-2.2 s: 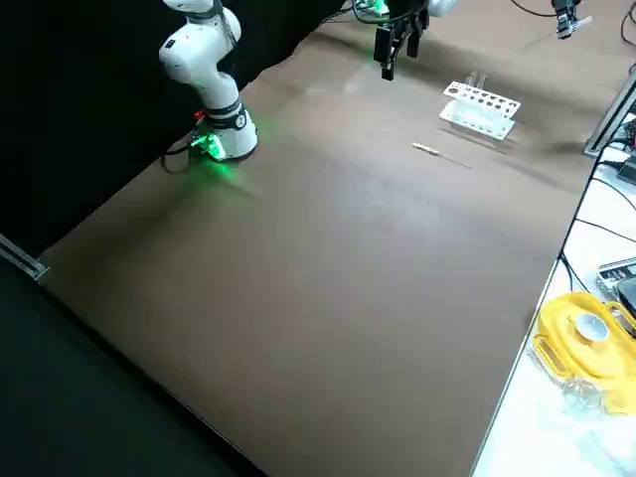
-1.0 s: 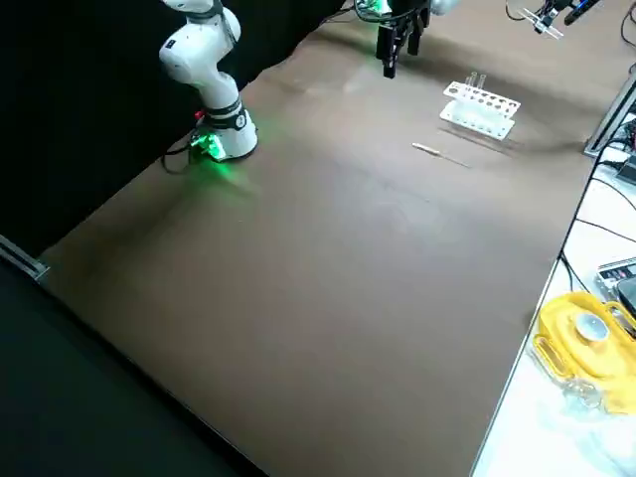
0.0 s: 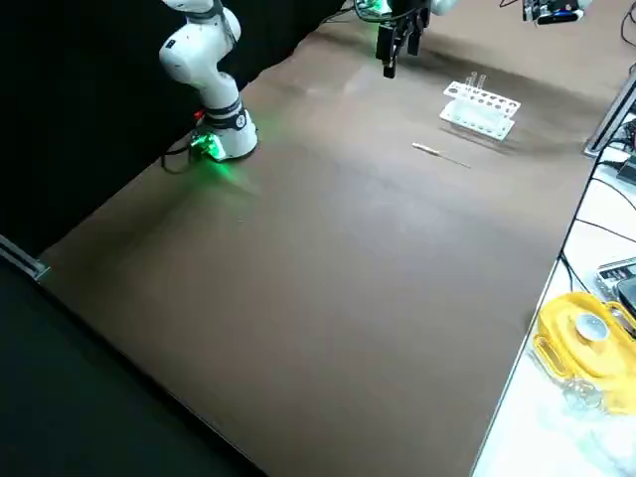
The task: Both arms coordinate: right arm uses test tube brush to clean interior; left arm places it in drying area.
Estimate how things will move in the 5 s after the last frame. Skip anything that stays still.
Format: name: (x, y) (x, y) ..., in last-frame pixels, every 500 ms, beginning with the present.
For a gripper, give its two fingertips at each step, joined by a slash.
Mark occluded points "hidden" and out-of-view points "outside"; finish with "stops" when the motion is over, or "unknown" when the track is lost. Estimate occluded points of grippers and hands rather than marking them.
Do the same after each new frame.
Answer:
clear glass test tube: (532, 5) (541, 9) (550, 12) (556, 18) (547, 31) (539, 44) (531, 55) (527, 61) (524, 66) stops
robot's left gripper: (535, 13)/(527, 14) (535, 11)/(527, 11) (547, 15)/(539, 15) (561, 27)/(552, 26) (557, 44)/(549, 44) (543, 56)/(535, 56) (535, 61)/(527, 62) (533, 65)/(525, 65) (526, 73)/(518, 73) stops

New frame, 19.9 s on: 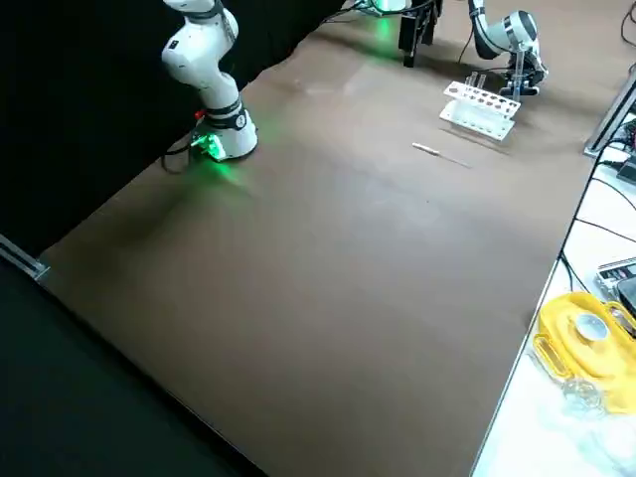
clear glass test tube: (519, 79) (519, 78) (519, 77) (518, 78) (516, 80) (515, 84) (514, 91) stops
robot's left gripper: (523, 86)/(515, 86) (523, 86)/(515, 86) (523, 84)/(515, 84) (523, 84)/(515, 84) (521, 85)/(513, 85) (520, 87)/(512, 87) (519, 88)/(510, 88) (526, 88)/(504, 87) (545, 64)/(512, 63) (547, 35)/(514, 36) outside

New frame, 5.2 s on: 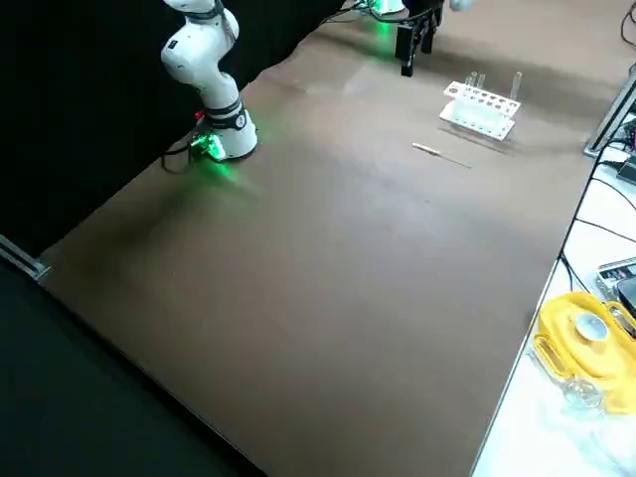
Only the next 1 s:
robot's right gripper: (408, 74)/(425, 53) (392, 85)/(409, 63) (389, 79)/(406, 57)

